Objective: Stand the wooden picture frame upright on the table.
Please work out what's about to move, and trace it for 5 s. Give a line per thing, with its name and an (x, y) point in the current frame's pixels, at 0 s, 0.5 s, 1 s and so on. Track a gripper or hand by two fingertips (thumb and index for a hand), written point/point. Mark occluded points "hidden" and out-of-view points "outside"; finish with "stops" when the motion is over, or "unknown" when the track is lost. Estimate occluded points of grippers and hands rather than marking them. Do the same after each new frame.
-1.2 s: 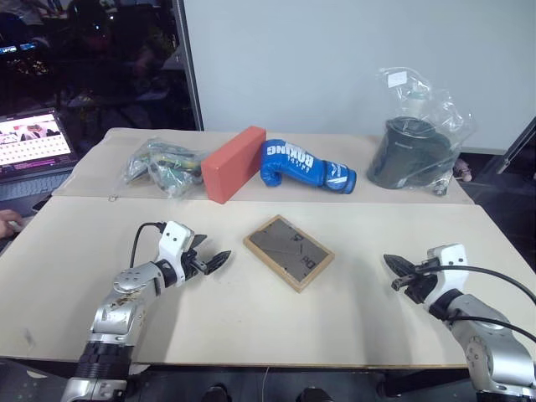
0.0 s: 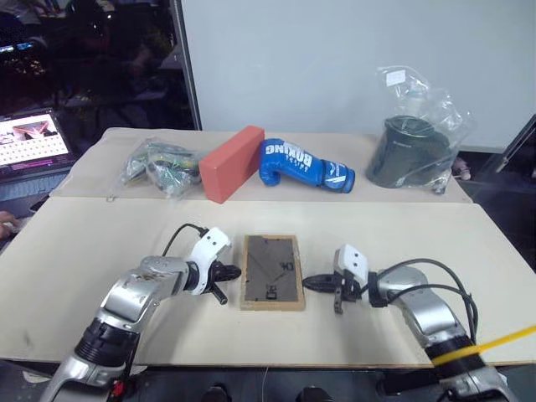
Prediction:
wooden picture frame: (272, 272) (270, 276) (273, 277) (278, 277) (283, 270) (285, 255) (286, 254) (283, 246) (281, 239) (279, 231) (278, 231)
left gripper: (240, 271)/(241, 273) (237, 280)/(239, 281) (244, 288)/(247, 287) (273, 294)/(280, 291) (280, 296)/(283, 293) (282, 286)/(286, 284) (277, 283)/(280, 281) (271, 273)/(274, 272) (268, 266)/(272, 264) (266, 258)/(269, 257) (258, 251)/(262, 248)
right gripper: (302, 281)/(301, 284) (307, 283)/(306, 286) (312, 284)/(312, 286) (306, 294)/(306, 297) (311, 278)/(309, 284) (300, 233)/(295, 258) (300, 245)/(293, 282) (297, 245)/(291, 285) (300, 224)/(297, 251) (302, 203)/(303, 218) (303, 193)/(306, 201)
human hand: (11, 234)/(20, 224) (16, 232)/(26, 221) (25, 229)/(35, 218) (46, 223)/(57, 214) (34, 224)/(43, 214) (27, 228)/(37, 218) (25, 228)/(35, 219) (25, 227)/(35, 217) (16, 228)/(23, 217) (7, 228)/(11, 218) (2, 229)/(4, 218)

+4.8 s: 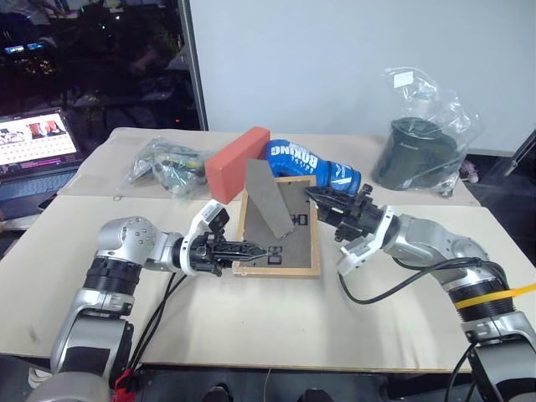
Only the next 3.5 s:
wooden picture frame: (278, 227) (279, 236) (318, 173) (309, 209) (306, 218) (299, 229) (301, 229) (304, 229)
left gripper: (265, 254)/(268, 252) (247, 246)/(252, 241) (207, 206)/(223, 229) (215, 214)/(229, 236) (211, 221)/(224, 246) (204, 229)/(216, 257) (203, 226)/(218, 253) (200, 222)/(217, 249)
right gripper: (304, 190)/(307, 198) (302, 198)/(305, 205) (323, 201)/(317, 209) (313, 237)/(309, 240) (307, 249)/(303, 252) (301, 263)/(296, 265) (360, 236)/(345, 259) (403, 214)/(379, 246)
human hand: (2, 229)/(4, 218) outside (10, 230)/(15, 219) outside outside (6, 232)/(13, 222) (8, 232)/(15, 220) (13, 231)/(20, 219)

